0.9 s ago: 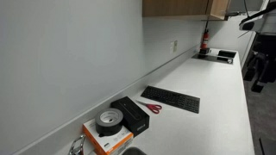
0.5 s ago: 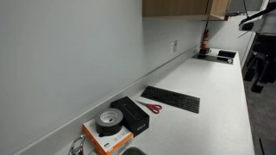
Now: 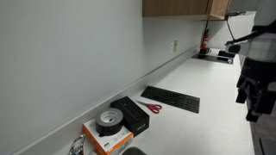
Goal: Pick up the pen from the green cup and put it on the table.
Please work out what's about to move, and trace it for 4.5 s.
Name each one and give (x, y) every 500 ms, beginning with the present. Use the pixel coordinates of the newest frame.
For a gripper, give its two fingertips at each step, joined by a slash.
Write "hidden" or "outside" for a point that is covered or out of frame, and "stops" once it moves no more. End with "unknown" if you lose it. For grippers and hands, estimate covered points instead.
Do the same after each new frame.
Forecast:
dark pen with blue cap: hidden hidden hidden hidden hidden hidden (216, 146) (212, 130) (207, 135) (197, 149)
black robot gripper: (240, 102)/(251, 120) (228, 121)/(242, 149) (225, 132)/(239, 153) (221, 142)/(235, 153) (217, 153)/(226, 153) (215, 153)/(219, 153) (212, 142)/(215, 145) (207, 120)/(210, 123) (201, 127)/(202, 129) (192, 136)/(192, 138)

